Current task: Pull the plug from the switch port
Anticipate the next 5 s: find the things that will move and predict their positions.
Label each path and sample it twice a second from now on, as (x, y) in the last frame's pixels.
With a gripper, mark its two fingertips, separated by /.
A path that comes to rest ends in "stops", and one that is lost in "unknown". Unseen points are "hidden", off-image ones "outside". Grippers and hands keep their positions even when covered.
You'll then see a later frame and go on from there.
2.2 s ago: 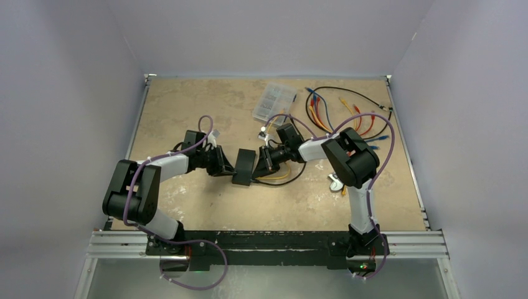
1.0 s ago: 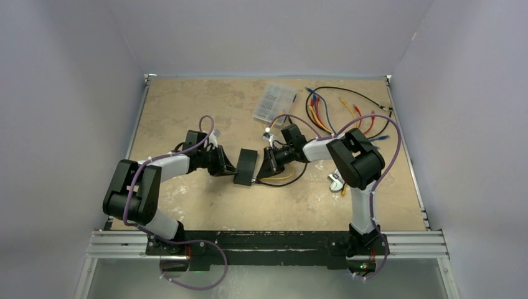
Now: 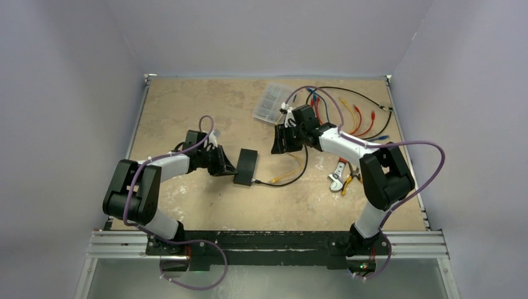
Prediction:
yellow ethernet cable: (289, 153) (289, 153) (290, 151) (292, 148) (290, 129) (295, 127) (322, 128) (345, 130) (348, 127) (349, 122) (349, 118)
robot's right gripper: (272, 152)/(282, 150) (288, 152)/(298, 150) (295, 157)/(298, 156) (297, 156)/(297, 156) (294, 135)/(294, 135) (299, 130)/(299, 130) (326, 124)/(326, 124) (346, 131)/(346, 131) (350, 129)/(350, 129) (352, 120)/(352, 120) (351, 116)/(351, 116)

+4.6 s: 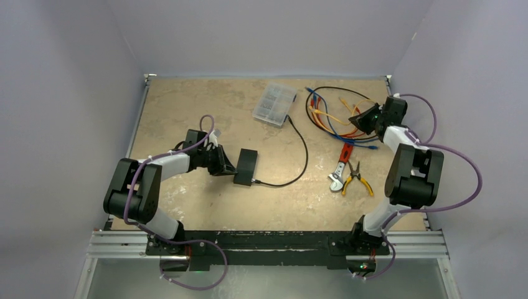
robot's right gripper: (351, 120)/(351, 120) (350, 115)/(351, 117) (347, 108)/(352, 120) (339, 112)/(348, 123) (297, 123)/(310, 127) (267, 152)/(278, 152) (257, 177)/(266, 177) (256, 180)/(261, 181) (255, 181)/(258, 182) (252, 180)/(255, 181) (252, 181)/(253, 181)

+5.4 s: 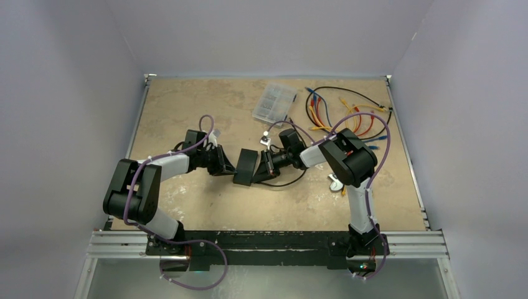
black network switch: (246, 167) (246, 167) (246, 167) (247, 166) (257, 163) (251, 163) (242, 170) stops
robot's left gripper: (235, 172)/(236, 172) (234, 172)/(236, 172) (234, 172)/(236, 172) (236, 172)/(237, 171) (231, 174)/(232, 174) (226, 174)/(235, 172) (226, 173)/(236, 172) (234, 173)/(245, 173) (237, 172)/(253, 176) stops
robot's right gripper: (252, 181)/(253, 182) (253, 182)/(254, 182) (254, 181)/(255, 181) (257, 179)/(259, 179) (265, 177)/(266, 177) (254, 178)/(255, 177) (249, 186)/(251, 185) stops

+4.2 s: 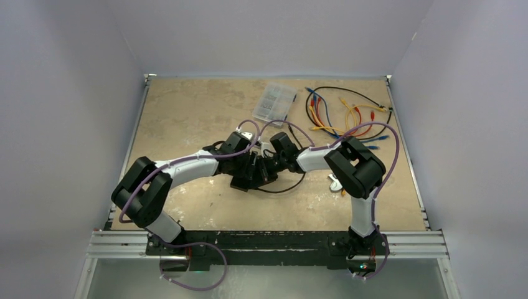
short black ethernet cable: (304, 173) (306, 173) (307, 172) (311, 172) (315, 171) (316, 168) (317, 165) (317, 165) (317, 165) (317, 165) (315, 160)
robot's left gripper: (238, 172)/(252, 176) (237, 172)/(252, 175) (237, 170)/(251, 173) (228, 167)/(243, 169) (228, 160)/(247, 163) (237, 166)/(247, 168) (236, 169)/(238, 169) (236, 168)/(238, 168) (227, 154)/(229, 154) (213, 151)/(223, 152) (207, 149)/(227, 153)
robot's right gripper: (250, 188)/(251, 187) (251, 187)/(252, 187) (254, 184)/(255, 184) (262, 185)/(263, 185) (263, 184)/(264, 184) (264, 176)/(267, 176) (267, 164)/(279, 162) (307, 154)/(317, 157) (315, 161)/(323, 163) (318, 161)/(318, 161) (315, 153)/(315, 153)

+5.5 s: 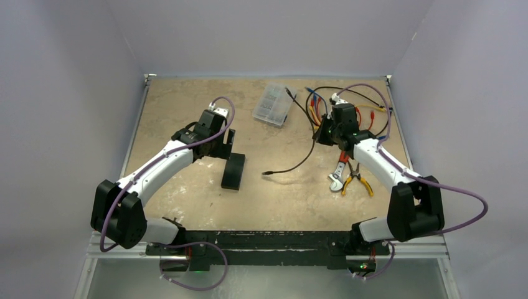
short black ethernet cable: (314, 144) (318, 132) (337, 131) (355, 133) (357, 135) (355, 140) stops
robot's left gripper: (206, 149)/(227, 153) (206, 149)/(226, 153) (206, 149)/(226, 153) (206, 150)/(226, 154) (207, 150)/(226, 155) (207, 150)/(226, 155) (203, 145)/(227, 144) (184, 121)/(208, 114) (165, 151)/(188, 140) (172, 141)/(196, 137) (176, 141)/(199, 140)
robot's right gripper: (314, 137)/(314, 137) (320, 126)/(320, 126) (339, 120)/(339, 120) (362, 127)/(362, 127) (367, 129)/(367, 129) (364, 119)/(368, 133) (330, 118)/(340, 130) (333, 115)/(351, 122) (354, 121)/(373, 132) (355, 124)/(376, 132) (346, 125)/(369, 128)

